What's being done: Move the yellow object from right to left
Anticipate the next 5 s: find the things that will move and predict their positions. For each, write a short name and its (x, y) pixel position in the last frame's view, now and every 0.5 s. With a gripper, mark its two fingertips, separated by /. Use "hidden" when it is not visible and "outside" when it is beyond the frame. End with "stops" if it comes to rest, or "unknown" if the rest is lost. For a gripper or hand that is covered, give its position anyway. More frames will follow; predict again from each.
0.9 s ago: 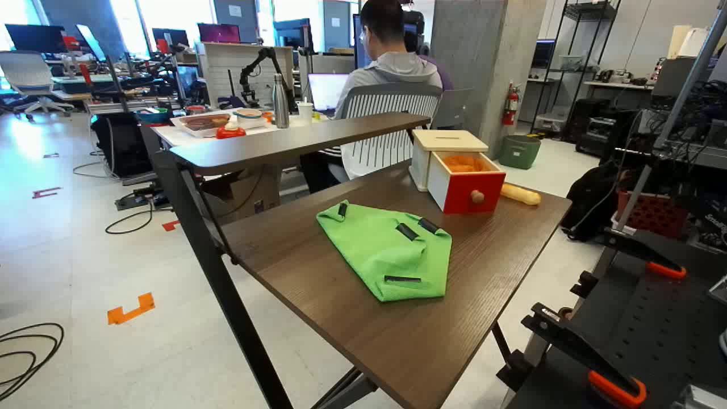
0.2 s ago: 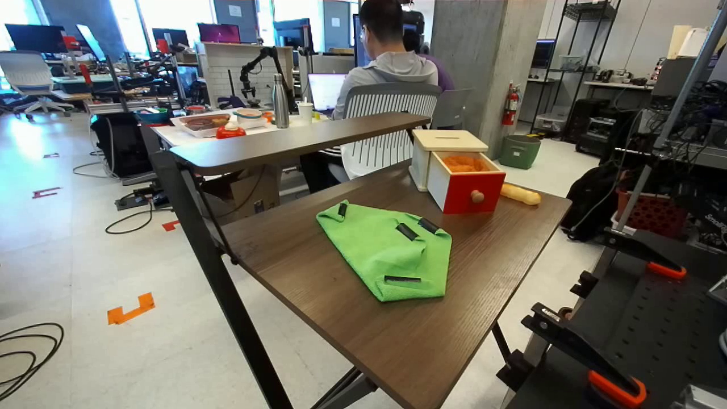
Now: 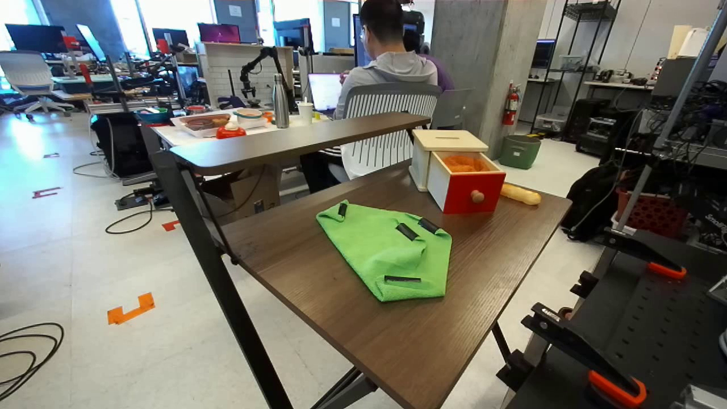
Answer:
yellow toy bread roll: (519, 194) (519, 194) (519, 194) (519, 194) (519, 194) (519, 194) (519, 194) (519, 194) (520, 194) (520, 183) (528, 165)
gripper: outside outside (630, 71)/(592, 70) (588, 129)/(552, 134) (582, 135)/(547, 140) (570, 145)/(536, 151) (554, 168)/(523, 176) (542, 179)/(512, 188) (532, 192)/(509, 199) (523, 188)/(511, 191) (534, 165)/(521, 167)

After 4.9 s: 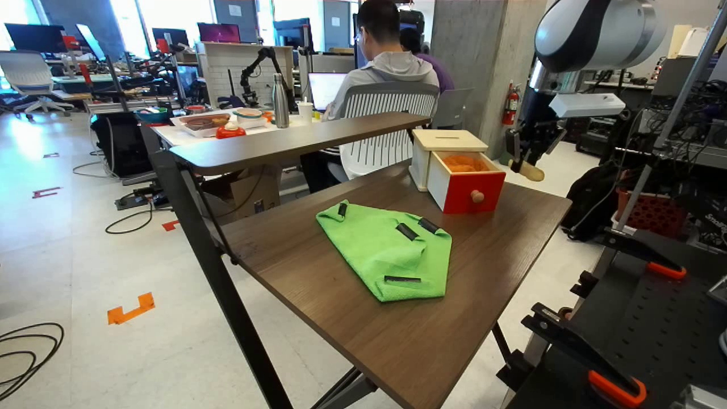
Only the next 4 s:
yellow toy bread roll: (526, 169) (530, 153) (485, 151) (441, 151) (412, 170) (401, 184) (397, 190) (393, 195) (392, 197)
gripper: (528, 170)/(516, 172) (529, 152)/(517, 155) (483, 148)/(470, 152) (436, 145)/(422, 149) (409, 167)/(395, 172) (399, 184)/(385, 189) (396, 193)/(383, 199) (397, 192)/(381, 200) (404, 179)/(371, 194)

